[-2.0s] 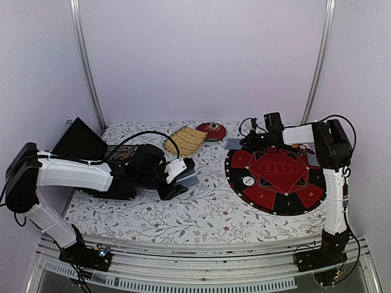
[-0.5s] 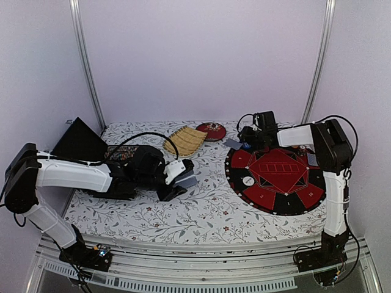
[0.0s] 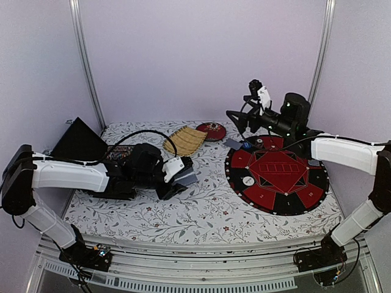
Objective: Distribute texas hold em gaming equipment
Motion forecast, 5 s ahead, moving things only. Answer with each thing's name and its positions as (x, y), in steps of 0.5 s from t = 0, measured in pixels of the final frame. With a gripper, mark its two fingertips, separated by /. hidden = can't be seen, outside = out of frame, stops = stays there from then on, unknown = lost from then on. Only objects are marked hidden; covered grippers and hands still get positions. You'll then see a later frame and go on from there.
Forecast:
blue-backed playing card: (186, 178) (185, 176) (185, 176) (186, 176) (189, 175) (204, 156) (219, 136) (293, 142) (313, 158) stops
robot's right gripper: (227, 113)/(243, 99) (207, 159)/(211, 153) (185, 170)/(191, 166) (186, 172)/(192, 168) (192, 171)/(196, 167) (198, 168)/(199, 168) (214, 149)/(214, 149) (302, 139)/(303, 139) (321, 156)/(321, 156) (319, 158)/(319, 158) (317, 156)/(317, 158)

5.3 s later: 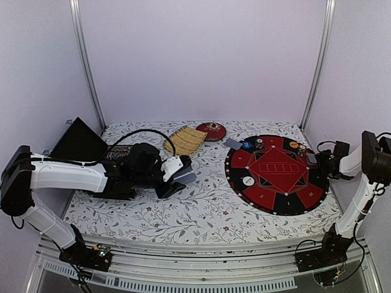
blue-backed playing card: (185, 176) (184, 177) (182, 177) (181, 178) (181, 178) (181, 176) (182, 176) (185, 174) (190, 168) (201, 147) (226, 132)
robot's right gripper: (316, 154)/(318, 162) (316, 148)/(319, 162) (315, 148)/(318, 163) (317, 143)/(324, 162) (255, 117)/(268, 113) (196, 170)/(199, 158) (184, 173)/(189, 163) (188, 171)/(191, 166) (193, 165)/(194, 164) (200, 157)/(200, 157) (237, 123)/(237, 124)

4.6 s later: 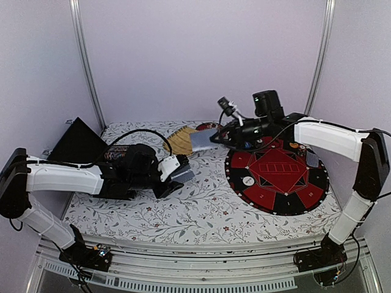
blue-backed playing card: (204, 140) (234, 130) (233, 140) (233, 143) (232, 144) (232, 144) (232, 144) hidden hidden hidden hidden
blue-backed face card: (183, 176) (183, 176) (183, 176) (182, 176) (182, 176) (182, 176) (181, 175) (181, 175) (183, 174) (187, 176) (200, 207)
robot's right gripper: (211, 140)/(211, 140) (238, 131)/(238, 131) (236, 141)/(236, 141) (235, 140)/(237, 146) (234, 129)/(242, 144) (230, 125)/(242, 136) (203, 137)/(210, 128) (182, 172)/(187, 165) (184, 172)/(189, 165) (190, 170)/(193, 166) (193, 165)/(193, 165)

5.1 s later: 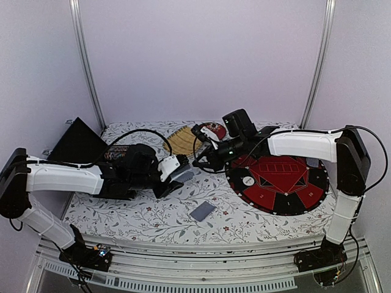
deck of blue-backed cards: (181, 175) (178, 175) (172, 175) (170, 175) (169, 174) stops
blue-backed face card: (202, 211) (203, 211) (203, 211) (202, 211) (200, 210) (197, 209) (197, 210) (197, 210) (197, 210) (198, 210) (215, 202)
blue-backed playing card: (183, 176) (179, 176) (174, 176) (172, 176) (171, 175) (170, 175) stops
robot's left gripper: (176, 174)/(182, 185) (171, 176)/(178, 186) (167, 175)/(174, 185) (165, 175)/(172, 186) (164, 175)/(171, 185) stops
robot's right gripper: (194, 165)/(194, 165) (208, 178)/(216, 171) (217, 221)/(217, 201) (217, 219)/(212, 209) (212, 212)/(208, 206) (207, 209)/(207, 209) (210, 192)/(210, 192) (205, 201)/(204, 180) (201, 217)/(189, 197) (199, 221)/(192, 209) (207, 213)/(203, 205)

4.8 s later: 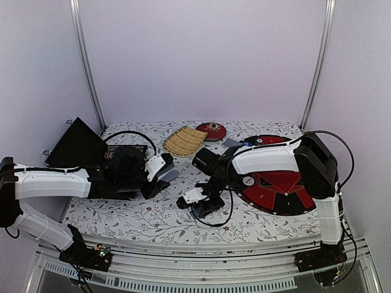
blue-backed face card: (200, 210) (239, 188) (274, 171) (272, 173) (271, 174) (271, 173) (270, 169) (255, 153) (261, 164) (264, 165) (258, 166)
robot's right gripper: (201, 218)/(195, 209) (230, 186)/(229, 178) (263, 168)/(268, 163) (261, 167)/(273, 158) (261, 178)/(267, 172) (265, 174)/(268, 170) (269, 171)/(269, 170) (258, 148)/(258, 148) (265, 163)/(265, 163) (269, 166)/(269, 166) (262, 165)/(262, 166)

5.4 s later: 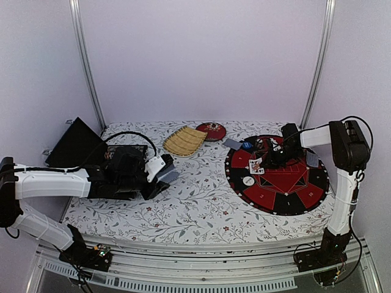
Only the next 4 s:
deck of blue-backed cards: (166, 174) (166, 174) (168, 173) (177, 166) (183, 168) (183, 169) stops
blue-backed playing card: (168, 175) (168, 175) (170, 174) (178, 167) (185, 169) (185, 168) (187, 167) (190, 165) (194, 157)
robot's left gripper: (161, 176)/(168, 186) (161, 176)/(168, 186) (161, 176)/(168, 186) (175, 166)/(181, 178) (180, 169)/(186, 180) (180, 169)/(186, 179) (179, 170)/(184, 181) (177, 171)/(183, 181) (176, 172)/(182, 183)
robot's right gripper: (260, 166)/(260, 167) (256, 166)/(260, 167) (259, 154)/(266, 155) (206, 152)/(209, 143) (185, 160)/(188, 152) (187, 164)/(191, 157) (191, 163)/(193, 158) (193, 161)/(194, 160) (199, 156)/(199, 156)

